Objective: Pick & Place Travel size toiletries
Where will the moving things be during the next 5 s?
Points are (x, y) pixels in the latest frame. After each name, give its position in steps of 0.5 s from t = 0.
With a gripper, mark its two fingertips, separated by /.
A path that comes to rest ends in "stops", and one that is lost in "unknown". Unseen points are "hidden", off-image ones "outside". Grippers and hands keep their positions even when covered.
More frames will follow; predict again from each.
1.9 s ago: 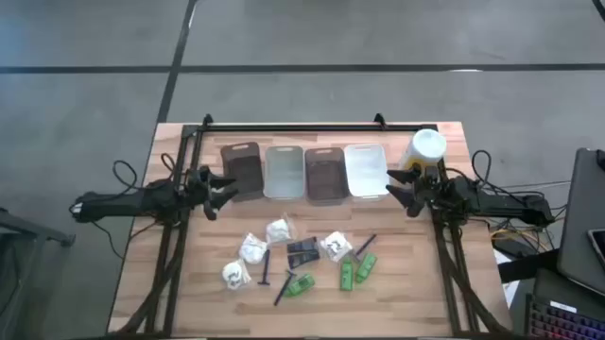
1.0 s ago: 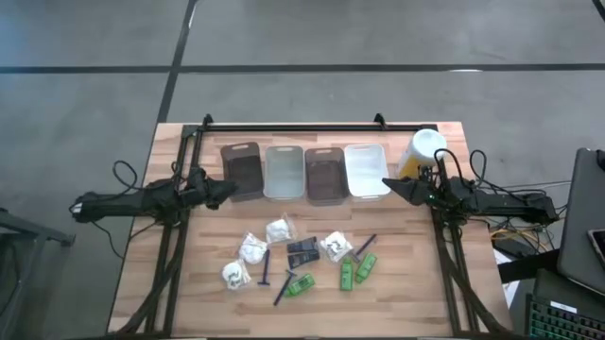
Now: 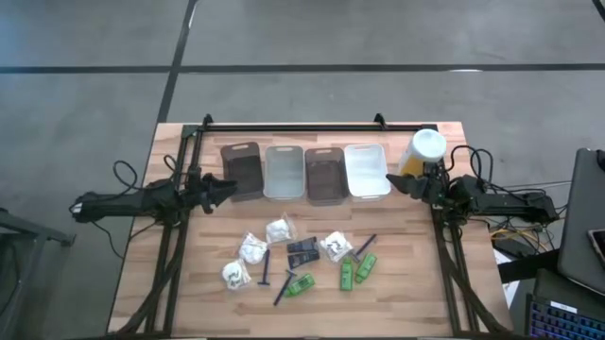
small green bottle: (366, 267) (366, 267) (366, 267) (366, 267) (366, 267) (367, 269) (370, 271) (375, 274) (375, 269) (372, 240) (378, 236)
robot's right gripper: (393, 178)/(385, 176) (382, 185)/(377, 186) (372, 223)/(376, 228) (381, 242)/(397, 247) (366, 258)/(386, 263) (363, 266)/(381, 270) (365, 268)/(384, 271) (371, 273)/(382, 272) (369, 269)/(376, 268) (367, 236)/(373, 234) (370, 233)/(376, 231)

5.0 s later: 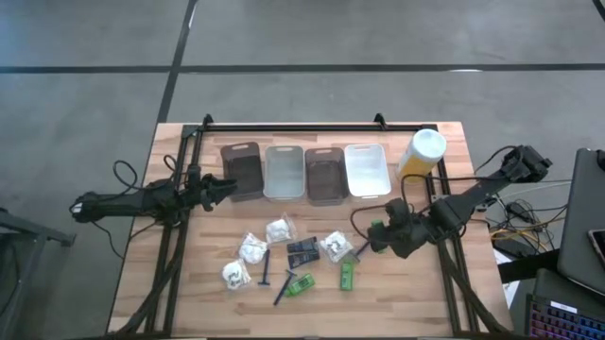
small green bottle: (378, 236) (354, 186) (354, 184) stops
robot's right gripper: (370, 233)/(376, 231) (350, 181)/(357, 181) (355, 171)/(362, 171) (354, 177)/(365, 177) (350, 178)/(367, 176) (351, 242)/(367, 240) (341, 278)/(361, 275) (333, 278)/(354, 277) (339, 276)/(355, 274) (341, 282)/(353, 280) (340, 279)/(348, 277)

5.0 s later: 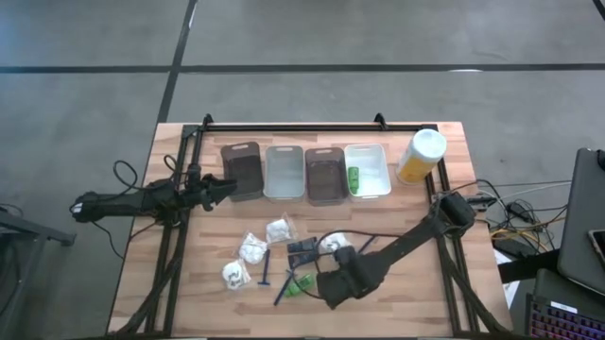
robot's right gripper: (340, 279)/(348, 277) (356, 201)/(364, 201) (360, 176)/(369, 175) (357, 184)/(371, 181) (331, 193)/(348, 189) (323, 224)/(342, 219) (323, 225)/(341, 221) (324, 225)/(339, 222) (324, 225)/(337, 222) (325, 225)/(337, 221) (323, 224)/(337, 216)

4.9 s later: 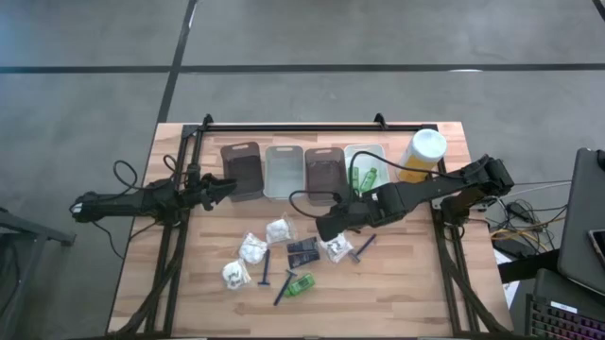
robot's left gripper: (236, 182)/(237, 187) (236, 182)/(237, 187) (236, 182)/(237, 187) (237, 185)/(236, 181) (234, 178)/(234, 176) (231, 172)/(230, 169) (238, 206)/(236, 205) (226, 242)/(231, 249) (230, 272)/(222, 287) (232, 288)/(221, 297) (244, 288)/(236, 296)
robot's right gripper: (324, 224)/(337, 217) (322, 225)/(338, 215) (315, 213)/(326, 193) (304, 204)/(319, 190) (291, 199)/(306, 188) (284, 200)/(297, 189) (299, 237)/(311, 224) (317, 251)/(332, 238) stops

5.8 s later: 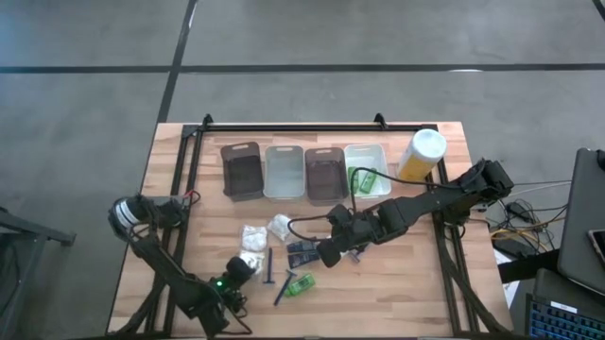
white plastic packet: (250, 263) (238, 229) (227, 194) (223, 168) (241, 169) (238, 165) (231, 165) stops
robot's left gripper: (255, 276)/(253, 280) (244, 263)/(244, 263) (218, 170)/(219, 170) (226, 168)/(226, 168) (239, 159)/(239, 159) (238, 163)/(238, 163) (228, 157)/(233, 160) (235, 149)/(244, 155) (247, 213)/(248, 223) (254, 229)/(254, 242) (256, 230)/(256, 241)
robot's right gripper: (319, 251)/(334, 238) (314, 254)/(328, 240) (309, 250)/(320, 235) (308, 245)/(321, 231) (306, 238)/(320, 226) (305, 231)/(319, 221) (306, 232)/(321, 222) (308, 232)/(323, 222) (313, 238)/(328, 227) stops

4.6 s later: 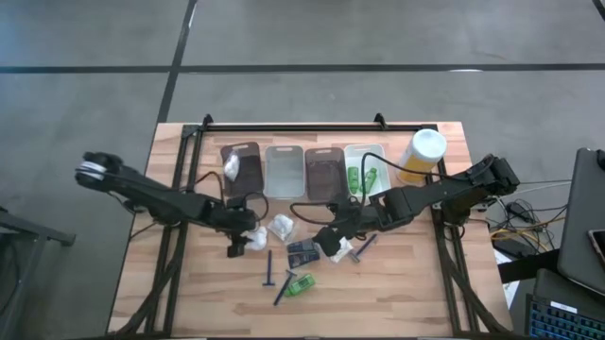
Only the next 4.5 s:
white plastic packet: (253, 238) (253, 237) (252, 214) (250, 191) (246, 178) (244, 171) stops
robot's left gripper: (255, 229)/(255, 241) (256, 232)/(256, 239) (255, 229)/(255, 230) (238, 158)/(239, 158) (242, 160)/(248, 163) (266, 187)/(267, 200) (274, 224)/(271, 238) (290, 221)/(287, 235) (299, 219)/(294, 231) (292, 223)/(287, 232)
robot's right gripper: (314, 240)/(328, 227) (315, 240)/(329, 227) (315, 240)/(329, 227) (309, 219)/(325, 208) (311, 217)/(328, 206) (314, 224)/(330, 212) (313, 243)/(326, 228) (310, 245)/(323, 230) (313, 240)/(328, 225) (315, 239)/(331, 225)

